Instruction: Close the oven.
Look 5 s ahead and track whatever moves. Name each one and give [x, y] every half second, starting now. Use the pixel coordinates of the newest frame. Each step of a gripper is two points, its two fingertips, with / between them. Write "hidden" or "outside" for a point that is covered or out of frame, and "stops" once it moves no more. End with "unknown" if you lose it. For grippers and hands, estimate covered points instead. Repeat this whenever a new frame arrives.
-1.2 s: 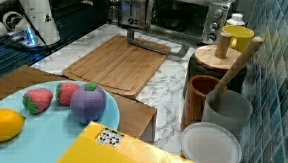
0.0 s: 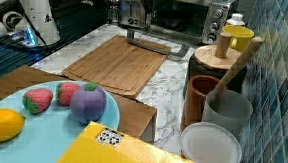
robot gripper: outside outside [148, 33]/[145, 32] [148, 37]/[145, 35] [148, 43]/[144, 41] [148, 48]/[144, 46] [150, 45]/[146, 44] [152, 43]/[149, 41] [154, 41]/[150, 40] [154, 39]/[151, 38] [156, 36]/[152, 34]

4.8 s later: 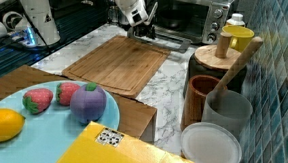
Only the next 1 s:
toaster oven glass door: [164, 36] [166, 32] [169, 25]
robot gripper: [155, 38]/[151, 37] [157, 32]/[154, 30] [161, 20]/[158, 19]

